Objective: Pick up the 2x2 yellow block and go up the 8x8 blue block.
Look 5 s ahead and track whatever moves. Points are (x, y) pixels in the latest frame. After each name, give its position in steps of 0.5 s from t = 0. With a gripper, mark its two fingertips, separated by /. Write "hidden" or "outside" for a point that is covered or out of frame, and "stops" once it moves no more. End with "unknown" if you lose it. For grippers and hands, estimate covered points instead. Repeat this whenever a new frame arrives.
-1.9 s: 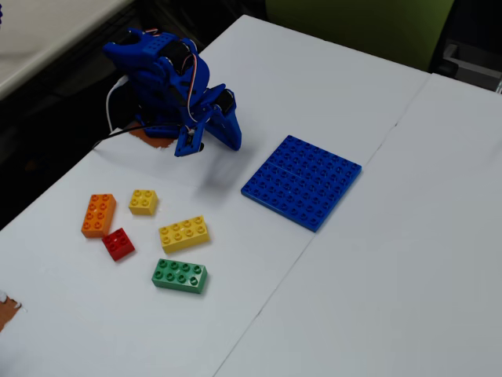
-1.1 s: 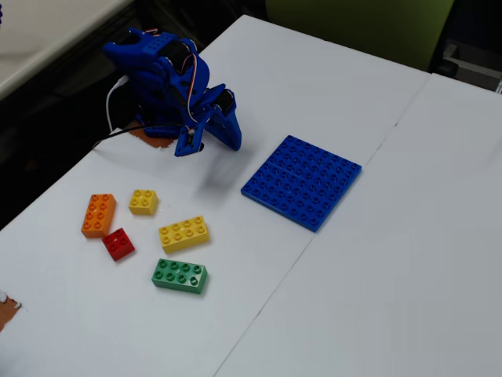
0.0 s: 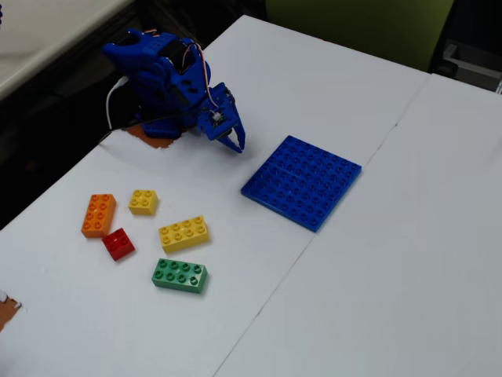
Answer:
2x2 yellow block: (143, 202) (143, 202) (143, 202) (143, 202) (142, 204) (142, 209) (152, 186) (173, 146) (205, 112) (237, 78) (264, 90)
gripper: (241, 158)/(241, 158) (206, 163)/(206, 162) (164, 142)/(170, 130) (138, 187)/(152, 171) (130, 218)/(146, 197) (140, 225)/(153, 204) (143, 222)/(150, 211) (174, 140)/(185, 131) (239, 90)/(251, 80) (253, 101)/(263, 91) (263, 94)/(275, 83)

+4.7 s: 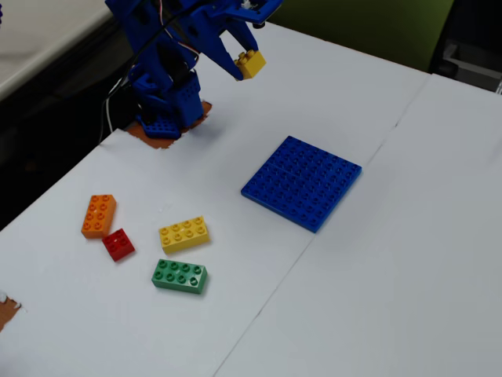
2x2 yellow block: (249, 64) (274, 107) (295, 141) (302, 138) (308, 135) (306, 137) (305, 138) stops
gripper: (243, 83)/(254, 73) (273, 120)/(285, 110) (287, 156)/(297, 146) (300, 149)/(308, 139) (299, 149)/(309, 139) (296, 152)/(305, 142) stops

